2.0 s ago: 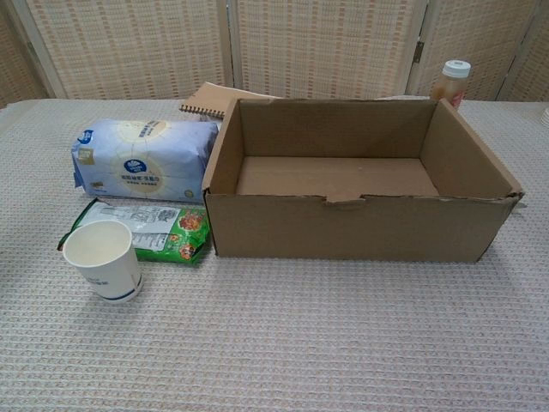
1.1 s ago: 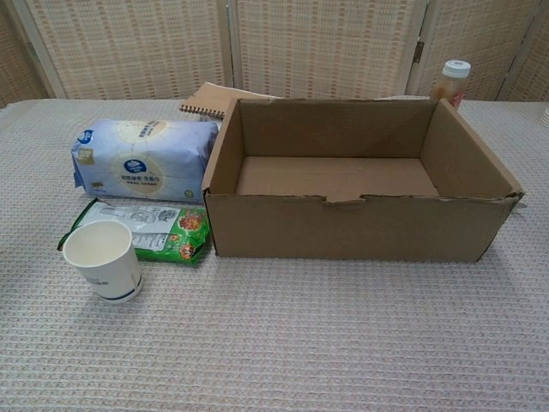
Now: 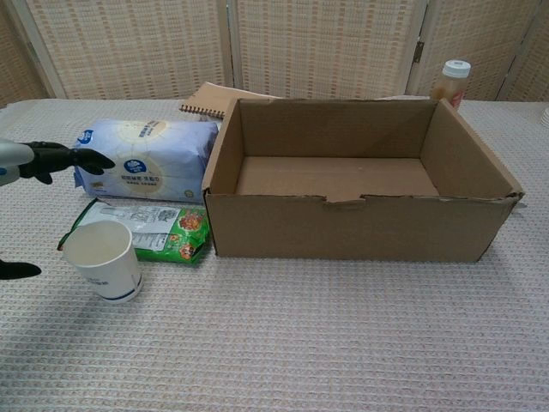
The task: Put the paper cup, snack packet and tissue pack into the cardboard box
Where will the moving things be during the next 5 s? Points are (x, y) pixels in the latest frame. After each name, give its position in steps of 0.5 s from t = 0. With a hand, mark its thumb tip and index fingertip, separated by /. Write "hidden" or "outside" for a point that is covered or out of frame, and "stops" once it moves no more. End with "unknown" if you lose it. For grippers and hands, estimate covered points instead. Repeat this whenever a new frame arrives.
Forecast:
white paper cup: (104, 260) (104, 260) (104, 260) (104, 260) (101, 259) (79, 236) (94, 119) (214, 59) (280, 139) (257, 199) (252, 207)
five-fingered robot hand: (40, 271)/(114, 165) (63, 280)/(130, 182) (77, 284)/(139, 191) (83, 288)/(137, 212) (85, 276)/(125, 220) (63, 248)/(93, 202) (73, 120)/(104, 85) (193, 55)/(219, 24) (271, 120)/(301, 55) (193, 143)/(239, 52) (89, 186)/(139, 98)

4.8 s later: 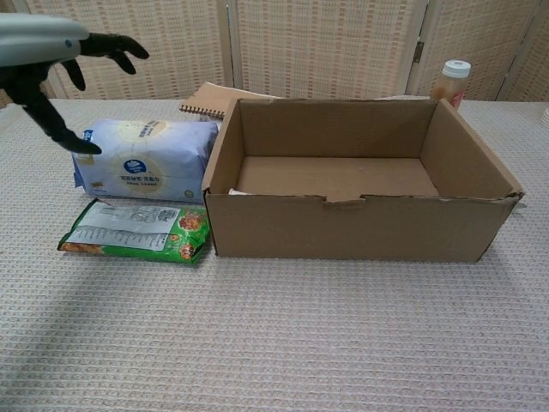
green snack packet: (136, 231) (136, 231) (136, 231) (136, 232) (129, 231) (106, 212) (109, 130) (200, 50) (305, 82) (320, 193) (319, 191)
five-fingered robot hand: (100, 151)/(148, 57) (71, 239)/(125, 159) (92, 248)/(141, 180) (109, 254)/(151, 199) (115, 249)/(142, 208) (97, 225)/(112, 188) (98, 144)/(111, 99) (191, 65)/(197, 13) (297, 100)/(297, 57) (306, 139)/(327, 49) (211, 141)/(247, 70)

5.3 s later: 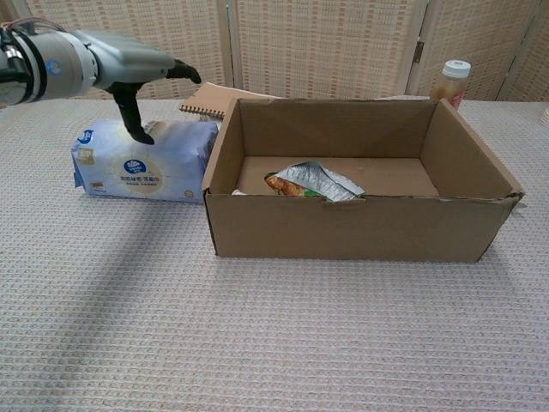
green snack packet: (318, 190) (318, 190) (318, 190) (318, 190) (318, 190) (318, 190) (318, 190) (314, 194) (309, 199) stops
blue tissue pack: (144, 161) (144, 161) (143, 160) (133, 155) (130, 123) (153, 53) (287, 71) (348, 129) (363, 149) (361, 152) (360, 155)
five-fingered robot hand: (154, 142)/(200, 82) (146, 156)/(184, 104) (137, 164)/(169, 114) (120, 161)/(147, 114) (115, 130)/(136, 80) (133, 62)/(151, 0) (260, 78)/(278, 26) (297, 107)/(319, 39) (276, 73)/(302, 0) outside outside

